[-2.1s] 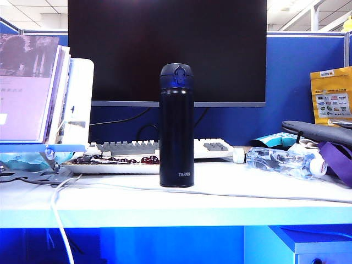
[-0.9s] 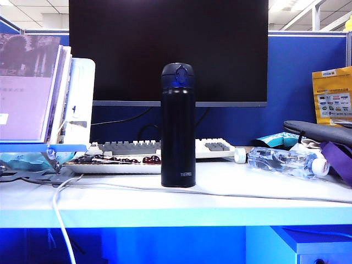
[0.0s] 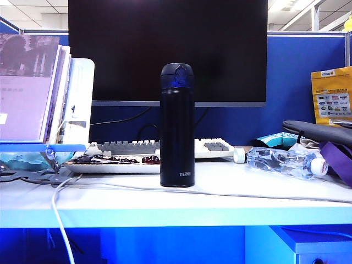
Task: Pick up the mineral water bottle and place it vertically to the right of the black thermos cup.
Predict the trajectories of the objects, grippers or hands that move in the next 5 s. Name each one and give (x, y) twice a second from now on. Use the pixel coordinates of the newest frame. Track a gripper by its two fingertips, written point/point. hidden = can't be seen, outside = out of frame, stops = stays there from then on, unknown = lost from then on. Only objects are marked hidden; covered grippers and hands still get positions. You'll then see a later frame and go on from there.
clear mineral water bottle: (286, 163) (286, 163) (286, 163) (286, 163) (287, 163) (289, 162) (295, 156) (309, 139) (309, 166) stops
robot's right gripper: outside (302, 87)/(337, 84) (302, 130)/(335, 122) (297, 153)/(327, 143) (295, 170)/(323, 159) (303, 175)/(330, 161) (316, 170)/(330, 162) (308, 109)/(321, 103) (293, 105)/(326, 95) (308, 134)/(342, 129) (310, 153)/(343, 146)

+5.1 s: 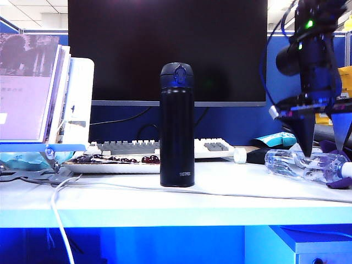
clear mineral water bottle: (309, 166) (309, 166) (310, 166) (307, 147) (297, 99) (299, 26) (305, 2) (303, 1) (301, 1) hidden hidden
robot's right gripper: (310, 157)/(342, 149) (318, 170)/(349, 159) (325, 181)/(344, 174) (331, 177)/(346, 171) (307, 116)/(323, 112) (299, 32)/(317, 31) (298, 2)/(317, 4) (298, 2)/(317, 4) outside outside outside

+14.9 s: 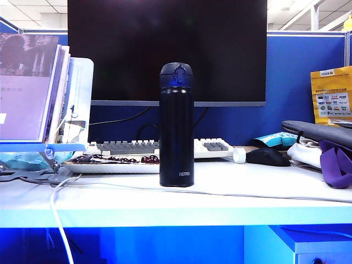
clear mineral water bottle: hidden hidden hidden hidden hidden hidden hidden (260, 8) (249, 37) (234, 78) (220, 119)
robot's right gripper: outside outside outside outside outside outside outside outside outside (217, 52)/(233, 57) (207, 96)/(222, 101)

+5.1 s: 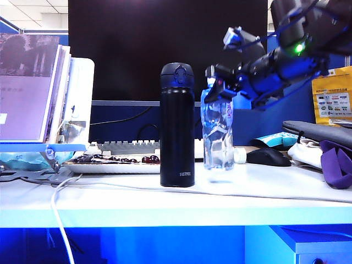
clear mineral water bottle: (217, 125) (213, 137) stops
robot's right gripper: (206, 99)/(221, 103) (202, 112)/(217, 117) (195, 104)/(217, 111) (194, 85)/(218, 95) outside outside (330, 13)/(330, 13) outside outside outside outside

